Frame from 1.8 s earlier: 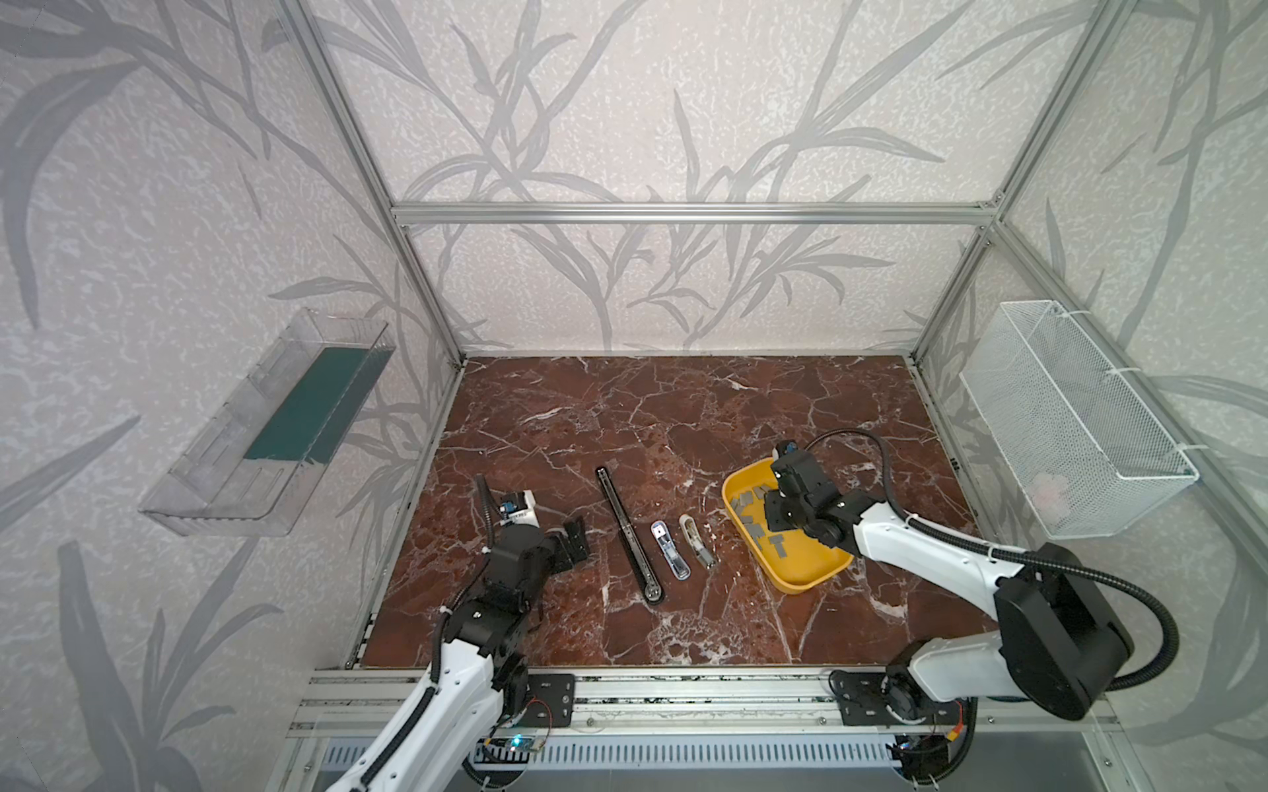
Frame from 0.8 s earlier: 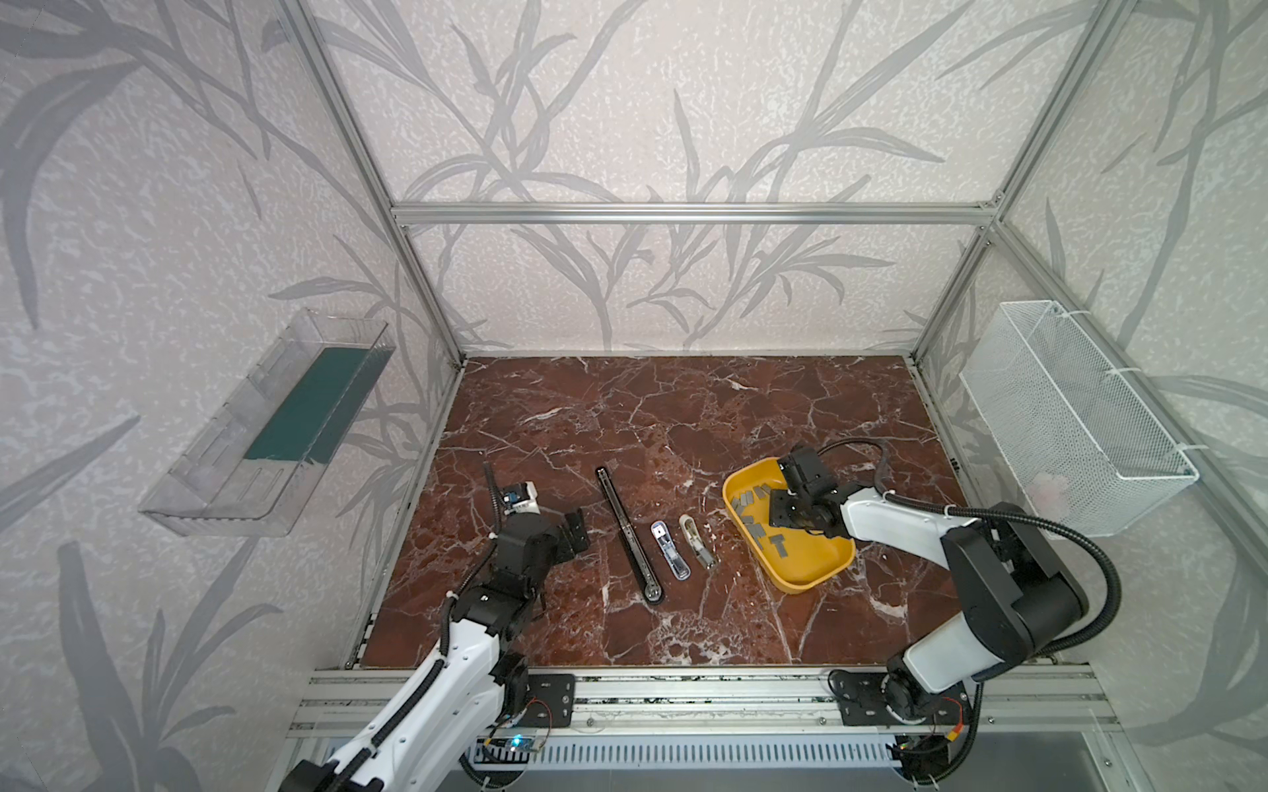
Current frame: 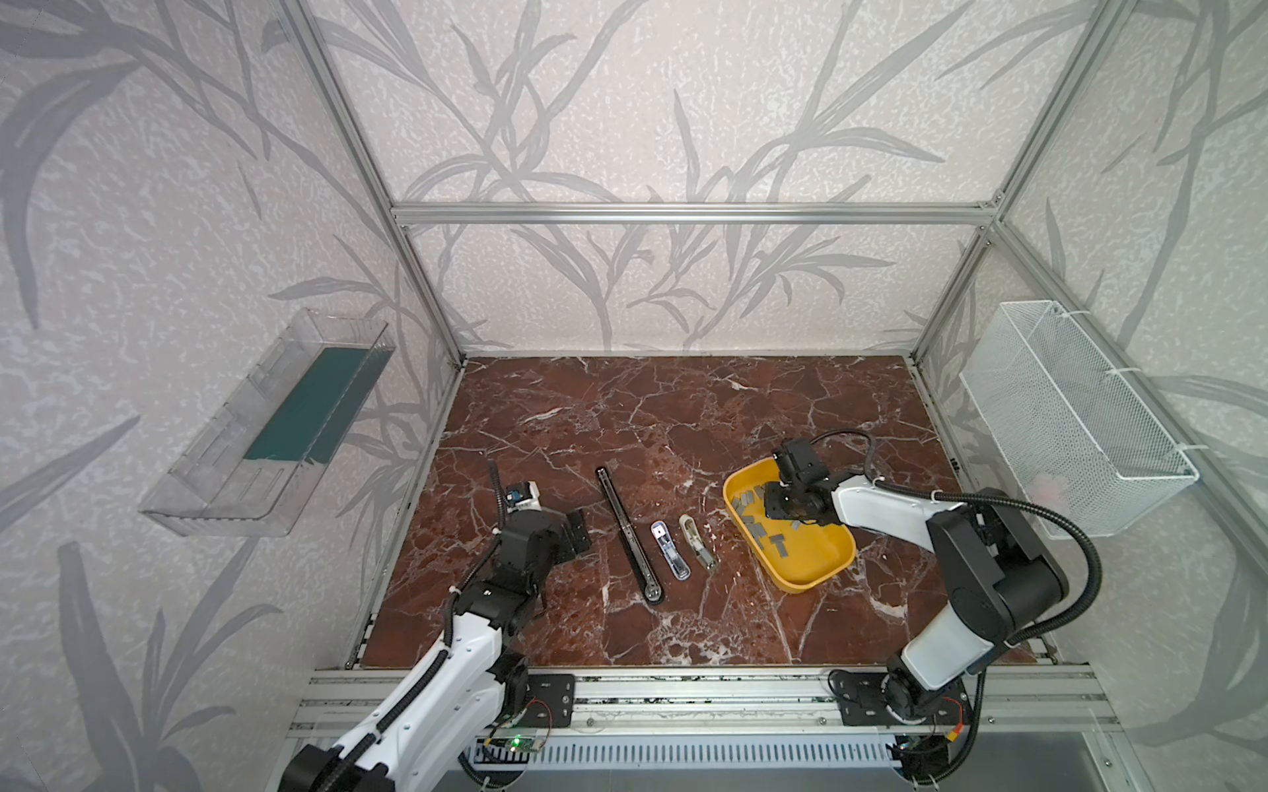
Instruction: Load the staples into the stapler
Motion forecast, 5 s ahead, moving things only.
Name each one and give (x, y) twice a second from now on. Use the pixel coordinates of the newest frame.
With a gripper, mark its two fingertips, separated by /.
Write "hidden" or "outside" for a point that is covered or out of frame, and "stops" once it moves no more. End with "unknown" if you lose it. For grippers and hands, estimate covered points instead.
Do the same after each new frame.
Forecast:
robot's right gripper: (770, 502)/(782, 503) (769, 506)/(779, 505) (771, 507)/(779, 507) (771, 510)/(782, 509) (775, 512)/(780, 511) (776, 513)/(780, 512) (771, 499)/(776, 498) (706, 532)/(711, 529) (687, 539)/(692, 536) (680, 546)/(684, 543) (676, 551)/(680, 548)

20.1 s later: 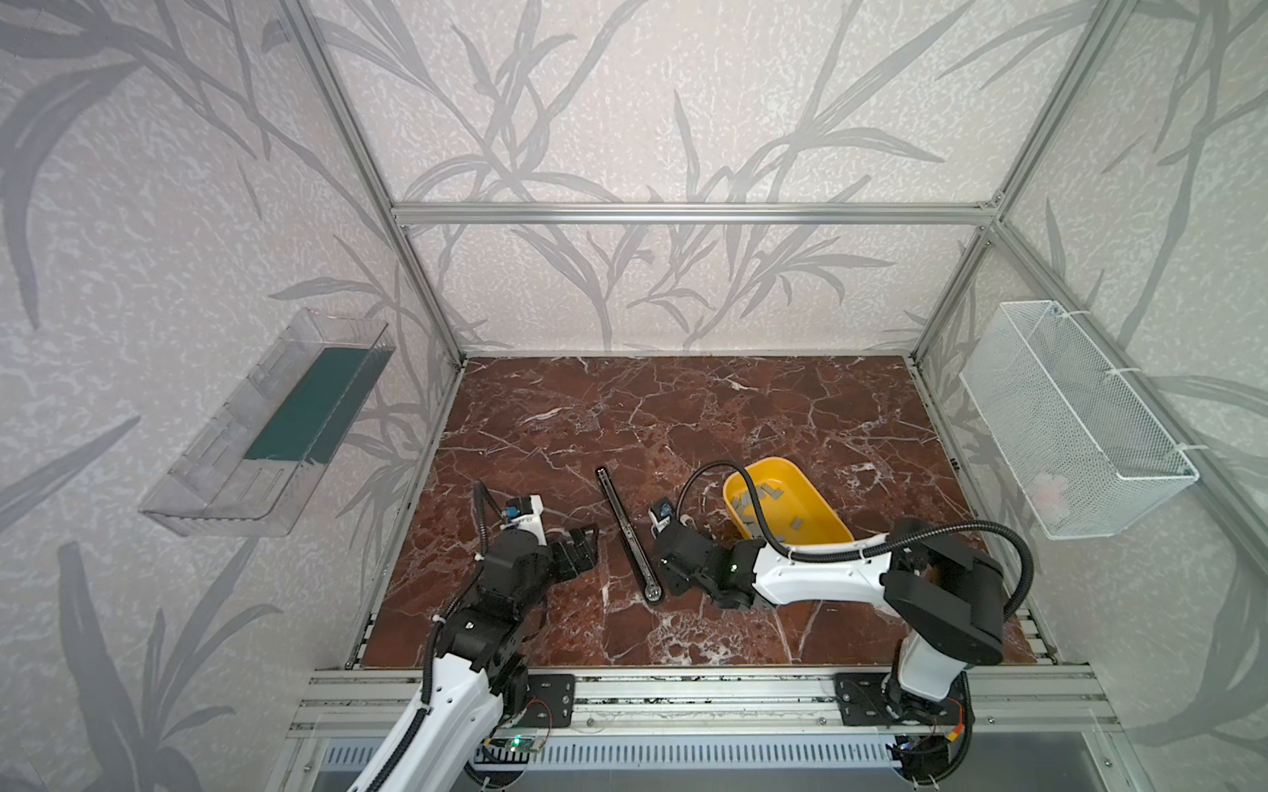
robot's right gripper: (667, 550)/(671, 548) (668, 550)/(672, 547) (668, 551)/(672, 549) (670, 556)/(674, 553) (670, 558)/(674, 555) (673, 566)/(685, 558) (673, 552)/(682, 546) (672, 550)/(679, 546) (675, 553)/(680, 549) (685, 564)/(690, 561) (694, 528)/(708, 520)

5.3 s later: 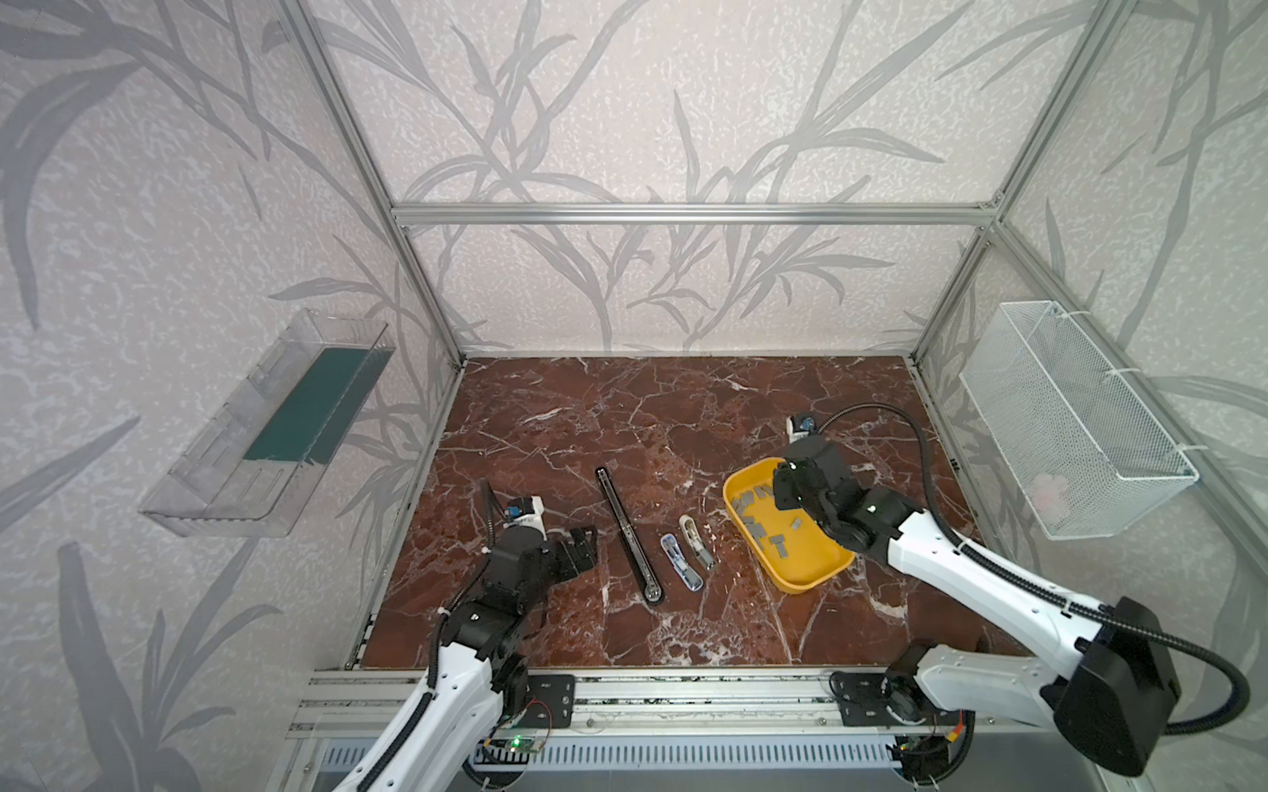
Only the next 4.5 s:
robot's left gripper: (553, 544)/(594, 529) (544, 530)/(588, 516) (533, 526)/(577, 510) (535, 531)/(579, 516) (535, 531)/(580, 515) (537, 528)/(581, 513) (537, 528)/(581, 513) (539, 527)/(582, 513) (544, 541)/(587, 526) (549, 548)/(592, 531)
robot's right gripper: (777, 468)/(793, 466) (771, 500)/(788, 499) (751, 481)/(763, 479) (754, 483)/(763, 482) (752, 485)/(760, 484) (755, 490)/(762, 488) (754, 490)/(761, 488) (752, 491)/(757, 491) (762, 487)/(767, 486) (733, 500)/(737, 498)

